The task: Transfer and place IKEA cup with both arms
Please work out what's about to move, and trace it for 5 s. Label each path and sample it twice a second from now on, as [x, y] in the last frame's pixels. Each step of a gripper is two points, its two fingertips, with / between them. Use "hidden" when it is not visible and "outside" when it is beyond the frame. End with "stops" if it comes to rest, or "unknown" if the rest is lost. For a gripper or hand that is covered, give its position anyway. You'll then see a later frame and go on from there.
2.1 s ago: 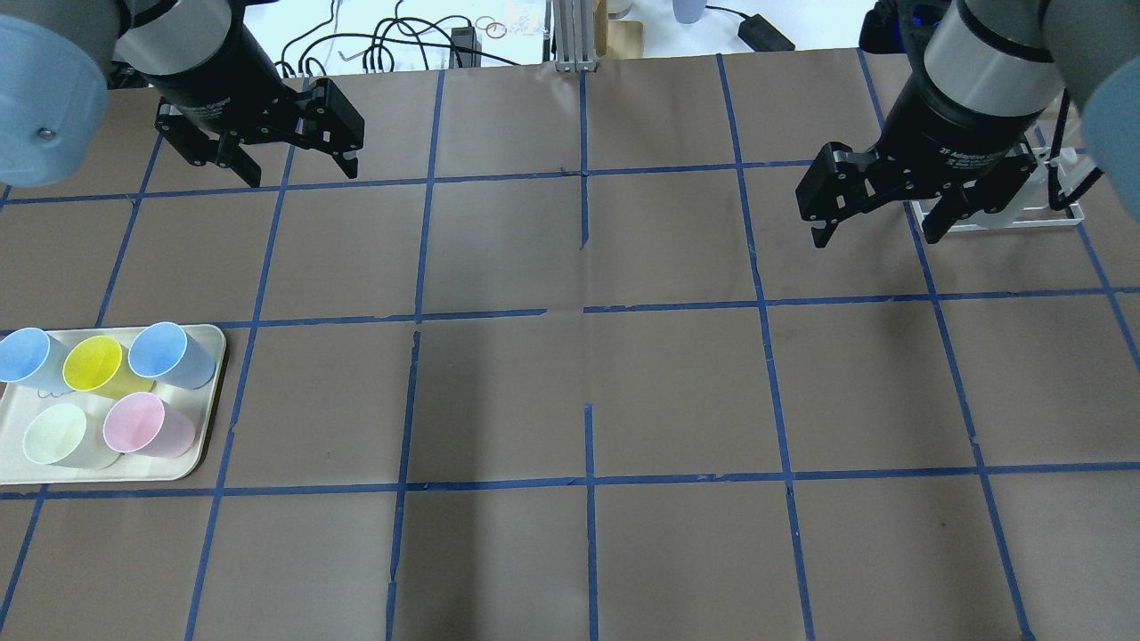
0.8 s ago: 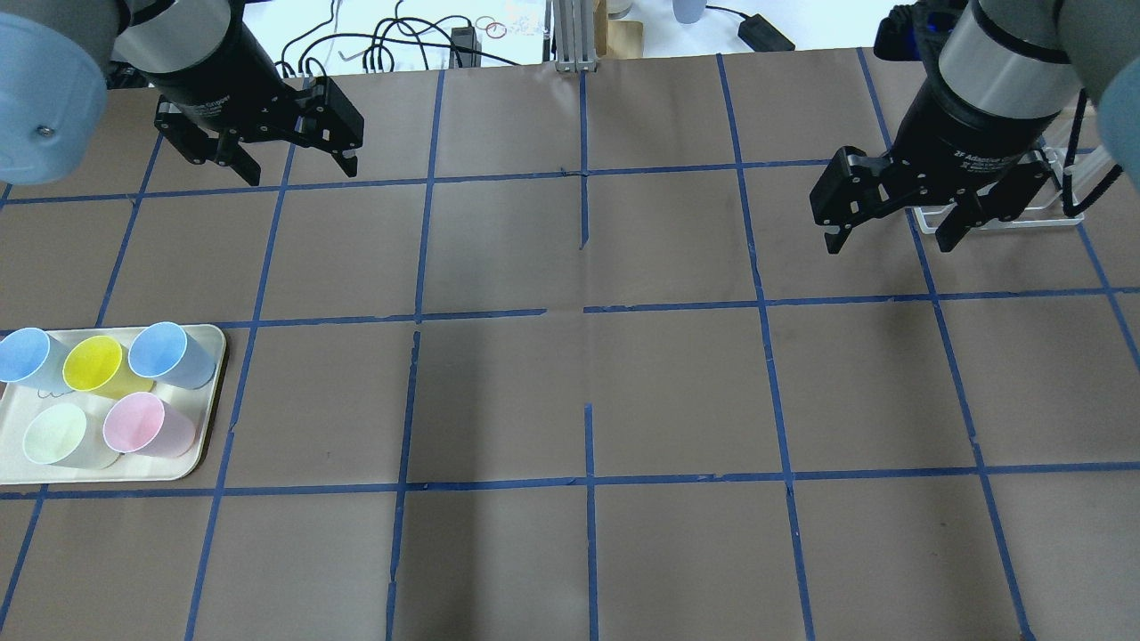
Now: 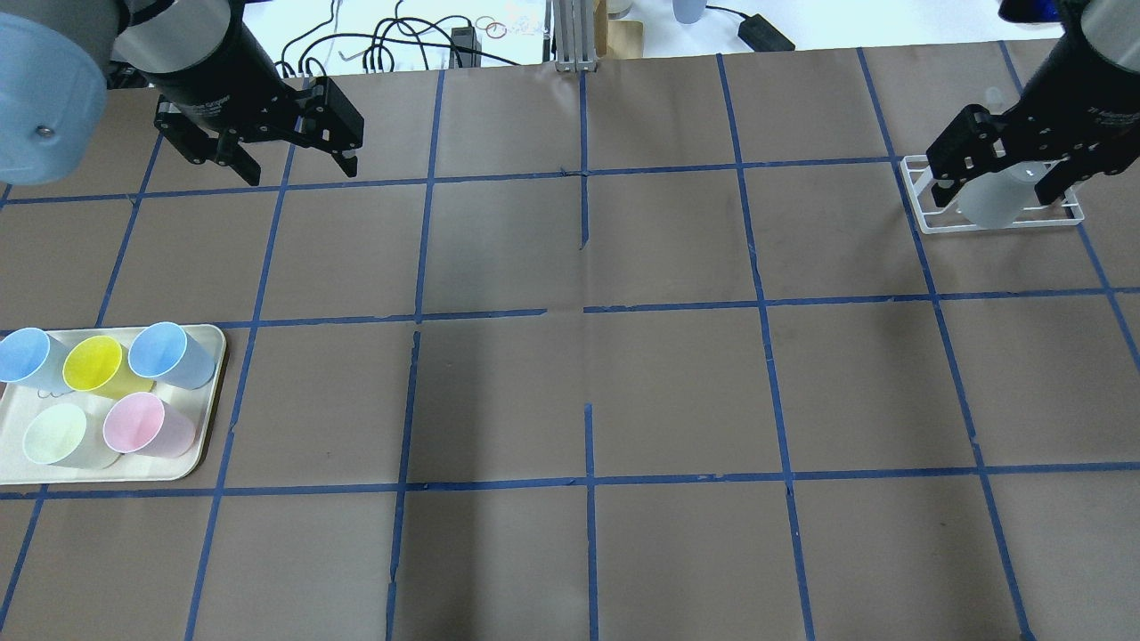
robot's right gripper: [941, 199]/[1039, 196] [1002, 166]/[1089, 154] [1003, 164]/[1081, 151] [999, 175]/[1072, 165] [996, 185]/[1067, 176] [990, 181]/[1060, 173] [983, 177]/[1051, 169] [983, 178]/[1047, 171] [986, 177]/[1046, 171] stops

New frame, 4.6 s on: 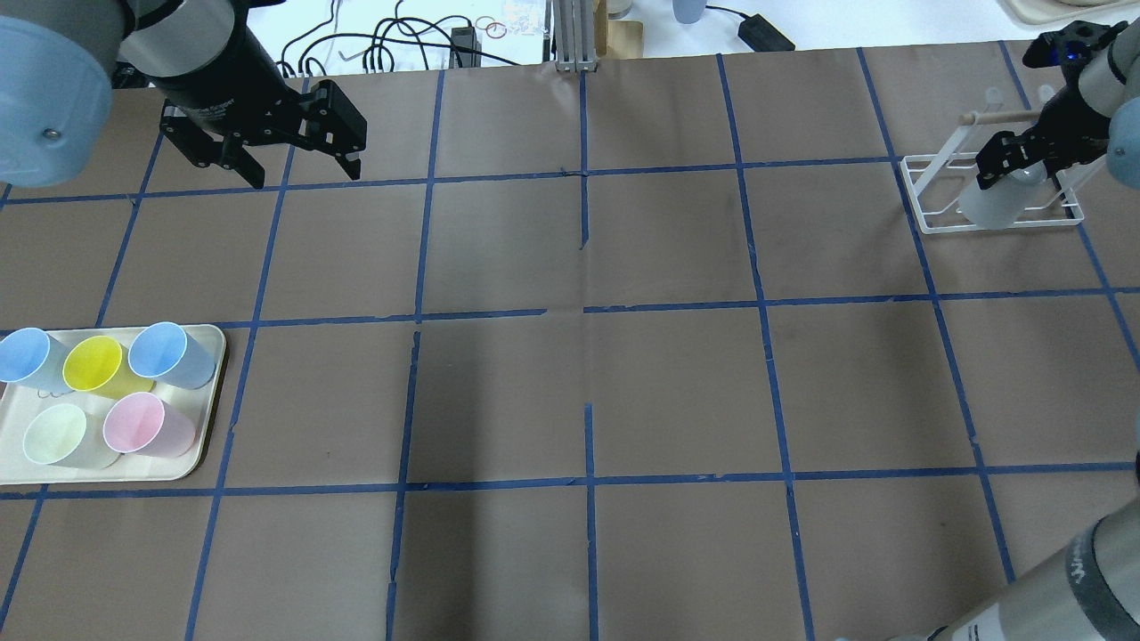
white plastic cup: [997, 194] [1014, 187] [1031, 179] [1049, 168] [1060, 160] [949, 157] [751, 158] [649, 117] [623, 59] [606, 80] [578, 96]
robot's left gripper: [265, 182]/[353, 174] [265, 182]/[352, 173] [264, 180]/[352, 171] [257, 179]/[341, 162] [265, 201]/[330, 165] [347, 223]/[382, 167] [421, 181]/[437, 111] [450, 154]/[455, 76] [487, 133]/[484, 46] [519, 110]/[514, 21] [529, 92]/[525, 2]
robot's right gripper: [988, 178]/[1043, 172] [993, 180]/[1042, 175] [1015, 162]/[1066, 155] [1035, 147]/[1090, 138] [1057, 136]/[1116, 126] [950, 142]/[1005, 129] [741, 144]/[782, 143] [642, 83]/[670, 113] [632, 25]/[638, 83] [617, 46]/[621, 106] [586, 63]/[592, 121]

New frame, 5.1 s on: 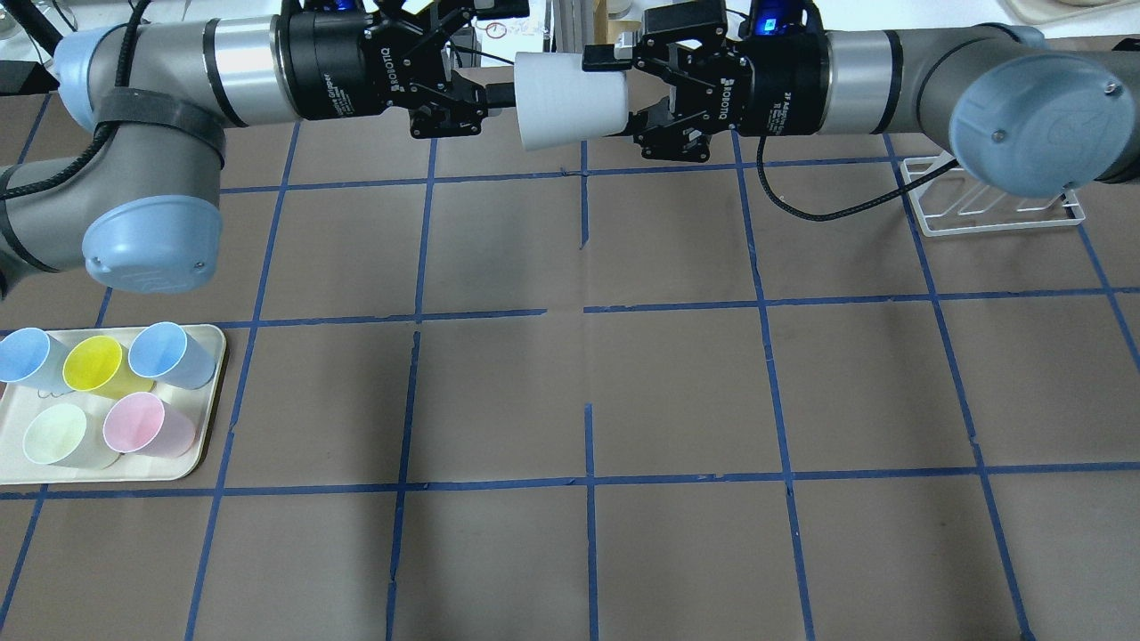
white plastic cup: [572, 100] [565, 98] [558, 96] [551, 94] [465, 144] [377, 196] [289, 247] [125, 306] [2, 349] hidden [0, 426]
robot's left gripper: [532, 93]/[529, 4] [549, 82]/[549, 30] [552, 62]/[552, 53] [552, 58]/[552, 54] [547, 72]/[548, 68] [483, 158]/[485, 156] [322, 235]/[325, 234] [108, 303]/[111, 304] outside outside outside
robot's right gripper: [580, 65]/[587, 124] [563, 71]/[571, 129] [563, 68]/[571, 126] [585, 41]/[592, 129] [679, 19]/[679, 109] [710, 111]/[740, 180] [742, 163]/[806, 213] [823, 231]/[919, 252] [822, 255]/[920, 267] [801, 256]/[899, 266] [798, 258]/[895, 267]

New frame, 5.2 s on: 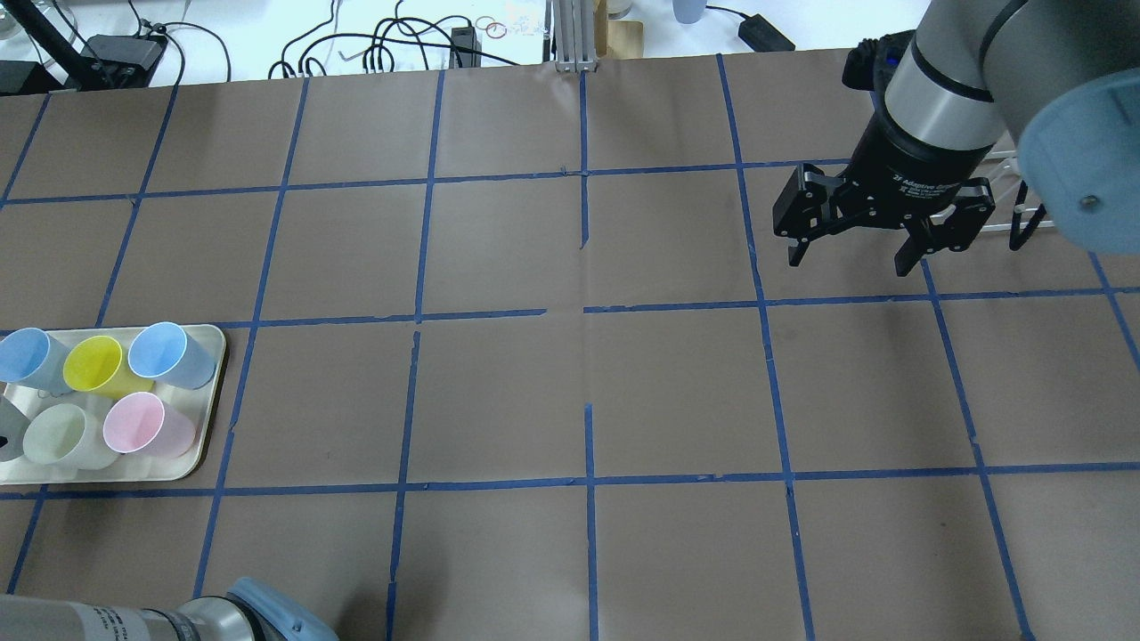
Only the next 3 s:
robot's left gripper: outside outside outside outside [5, 319]/[56, 340] [134, 286]/[210, 293] [260, 258]/[349, 250]

